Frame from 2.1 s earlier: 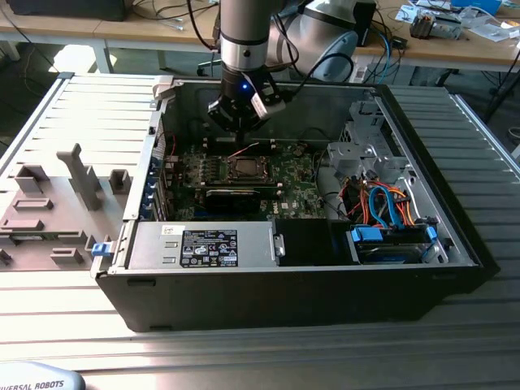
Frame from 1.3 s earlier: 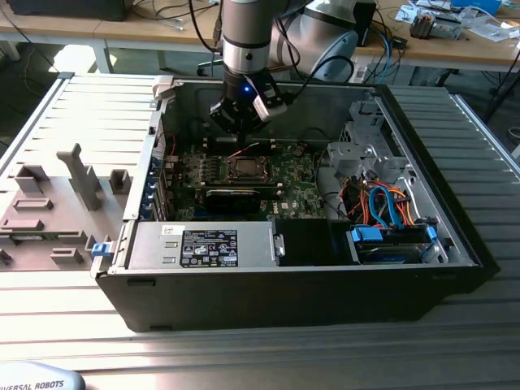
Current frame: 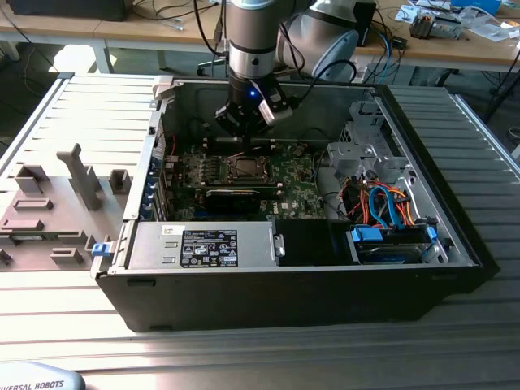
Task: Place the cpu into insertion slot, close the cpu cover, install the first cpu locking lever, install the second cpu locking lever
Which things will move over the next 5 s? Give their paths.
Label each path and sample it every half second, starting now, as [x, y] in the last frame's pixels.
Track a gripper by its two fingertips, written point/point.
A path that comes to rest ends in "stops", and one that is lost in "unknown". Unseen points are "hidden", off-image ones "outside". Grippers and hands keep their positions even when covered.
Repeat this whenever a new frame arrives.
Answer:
gripper: [246, 150]/[246, 150] [251, 152]/[251, 152] [252, 154]/[252, 154] [253, 155]/[252, 155] [253, 156]/[253, 156] [254, 157]/[254, 157] [255, 156]/[255, 156] [255, 154]/[255, 154] [256, 155]/[255, 155] [256, 157]/[255, 157] [256, 161]/[256, 161]

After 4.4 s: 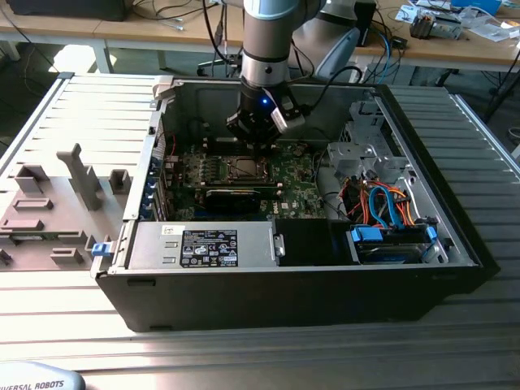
gripper: [256, 157]/[255, 157] [256, 160]/[256, 160] [256, 164]/[256, 164] [257, 167]/[256, 167] [257, 169]/[256, 169] [257, 170]/[256, 170] [257, 169]/[257, 169] [257, 168]/[257, 168] [257, 164]/[257, 164] [258, 160]/[257, 160] [258, 158]/[258, 158]

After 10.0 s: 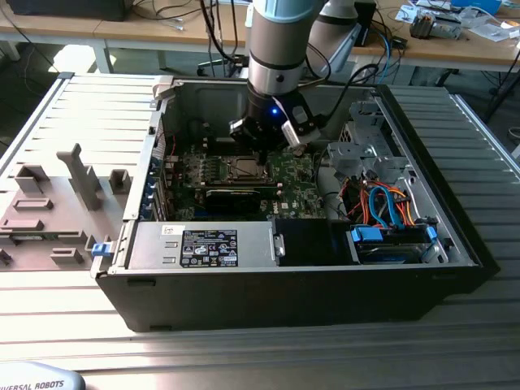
gripper: [262, 163]/[262, 163] [260, 163]/[259, 163] [257, 163]/[257, 163] [256, 164]/[256, 164] [254, 165]/[254, 166] [251, 167]/[251, 167] [248, 172]/[248, 172] [245, 173]/[244, 173] [240, 174]/[240, 174] [237, 176]/[236, 176] [229, 179]/[229, 179]

